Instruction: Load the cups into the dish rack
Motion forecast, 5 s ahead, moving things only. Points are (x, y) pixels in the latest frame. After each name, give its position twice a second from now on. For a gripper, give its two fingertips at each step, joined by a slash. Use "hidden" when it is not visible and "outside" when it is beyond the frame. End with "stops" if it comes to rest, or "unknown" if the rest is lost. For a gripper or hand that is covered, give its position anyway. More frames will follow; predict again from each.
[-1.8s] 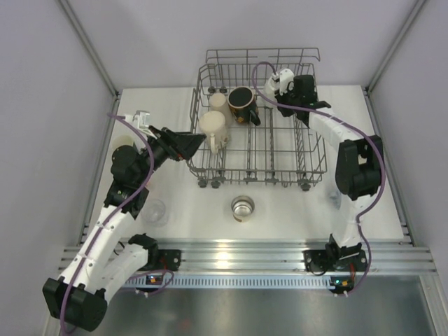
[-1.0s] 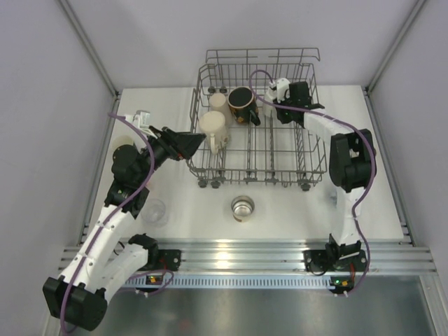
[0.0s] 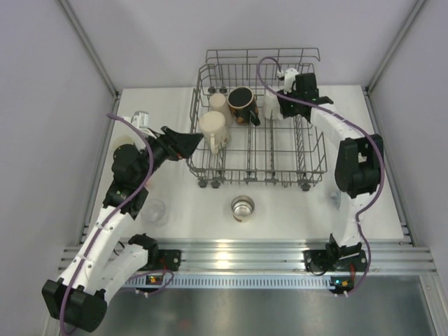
dark green mug: (127, 149) hidden hidden (127, 149) (127, 149) (127, 149) (124, 137) (134, 122) (161, 110) (186, 113) (201, 113)
robot's left gripper: (186, 134)/(201, 133) (164, 139)/(184, 129) (139, 136)/(162, 127) (116, 138)/(139, 128) (122, 137)/(139, 132) (129, 147)/(141, 144) (132, 132)/(134, 132) (136, 116)/(137, 115) (162, 97)/(163, 96) (180, 104)/(180, 103) (188, 105)/(187, 104)
robot's right gripper: (282, 111)/(289, 108) (291, 114)/(300, 113) (288, 131)/(298, 132) (279, 131)/(288, 131) (274, 133)/(284, 132) (273, 133)/(283, 132) (274, 134)/(284, 133) (271, 135)/(283, 134) (257, 140)/(270, 133) (240, 140)/(250, 131) (207, 144)/(213, 137)

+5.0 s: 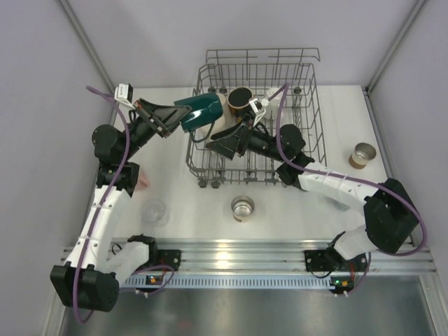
dark green mug: (202, 113) (208, 121) (210, 125) (220, 126) (272, 107) (293, 98) (300, 97) stops
robot's left gripper: (189, 106)/(189, 106) (198, 116)/(198, 115) (198, 123)/(197, 123) (202, 131)/(200, 125) (196, 134)/(202, 126) (192, 139)/(201, 130) stops
robot's right gripper: (206, 144)/(211, 137) (194, 148)/(198, 142) (197, 151)/(198, 150) (208, 149)/(209, 149) (266, 124)/(268, 124) (295, 113)/(297, 113) (301, 114)/(303, 113) (300, 114)/(302, 114) (300, 114)/(303, 113) (303, 110)/(305, 110) (306, 111)/(308, 111)

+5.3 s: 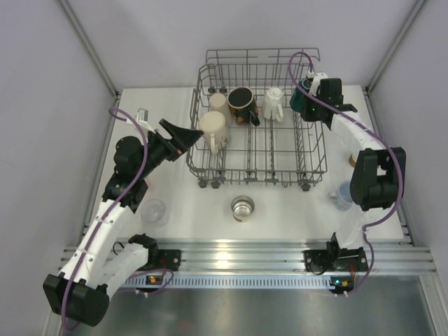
dark green mug: (302, 97) (302, 97) (302, 97) (299, 102) (299, 106) (301, 107) (302, 108) (303, 109) stops
robot's right gripper: (303, 115)/(306, 114) (303, 114)/(305, 114) (304, 115)/(306, 115) (302, 122)/(304, 121) (301, 121)/(305, 121) (299, 121)/(306, 120) (308, 113)/(313, 113) (308, 92)/(313, 91) (307, 96)/(311, 95) (306, 105)/(309, 105) (301, 100)/(312, 99)

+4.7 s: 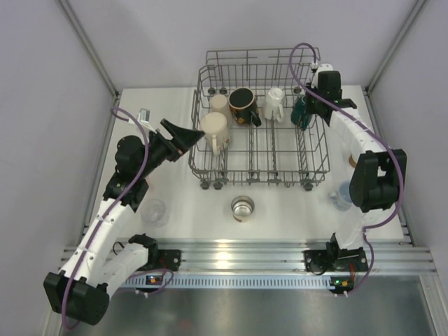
pink mug: (134, 176) (134, 176) (134, 176) (134, 176) (134, 176) (134, 176) (134, 176) (134, 176) (129, 176) (140, 153) (157, 133)
robot's left gripper: (193, 141)/(203, 132) (169, 138)/(187, 128) (134, 153)/(158, 138) (110, 175)/(132, 157) (123, 188)/(143, 175) (119, 182)/(133, 165) (121, 175)/(132, 161) (129, 176)/(140, 162) (134, 167)/(134, 166) (139, 148)/(140, 147) (153, 124)/(153, 123)
robot's right gripper: (306, 106)/(310, 105) (285, 97)/(309, 96) (234, 120)/(254, 112) (219, 129)/(236, 118) (220, 125)/(238, 114) (220, 125)/(238, 113) (220, 126)/(238, 114) (222, 127)/(240, 115) (220, 129)/(238, 118) (216, 135)/(233, 122) (209, 144)/(223, 130)

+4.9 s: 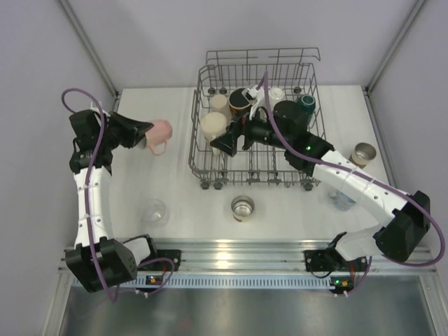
pink mug: (155, 134) (171, 120) (178, 126) (176, 126) (184, 131) (219, 121) (267, 108) (279, 113) (278, 117) (276, 124) (275, 126)
robot's left gripper: (151, 125)/(151, 124) (163, 114)/(162, 114) (168, 124)/(168, 124) (166, 127)/(165, 127) (172, 132)/(166, 133) (174, 135)/(170, 132) (174, 137)/(173, 134) stops
robot's right gripper: (210, 143)/(225, 129) (188, 148)/(200, 138) (170, 156)/(176, 148) (172, 149)/(173, 148) (178, 157)/(179, 156) (218, 132)/(219, 132) (265, 125)/(267, 124) (284, 129)/(286, 128) (283, 129)/(285, 128) (282, 137)/(284, 136) (281, 138)/(285, 136)

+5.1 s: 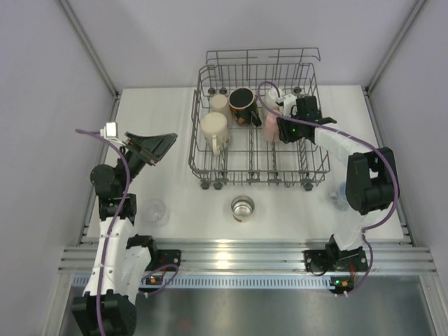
clear plastic cup: (154, 212) (154, 212) (154, 212) (154, 212) (154, 212) (154, 212) (153, 212) (149, 214) (156, 190) (163, 164) (171, 138)
robot's left gripper: (174, 138)/(175, 133) (162, 143)/(170, 131) (149, 164)/(162, 148) (128, 171)/(147, 154) (132, 189)/(146, 168) (134, 201)/(144, 177) (145, 215)/(154, 192) (154, 213)/(159, 202) (157, 203)/(158, 200) (156, 162)/(157, 160) (174, 136)/(175, 135)
robot's right gripper: (281, 138)/(286, 135) (289, 129)/(296, 127) (287, 124)/(303, 123) (279, 131)/(299, 130) (277, 131)/(297, 130) (277, 131)/(297, 130) (277, 132)/(297, 131) (277, 133)/(297, 131) (277, 133)/(297, 131) (274, 136)/(293, 134) (247, 144)/(260, 136)

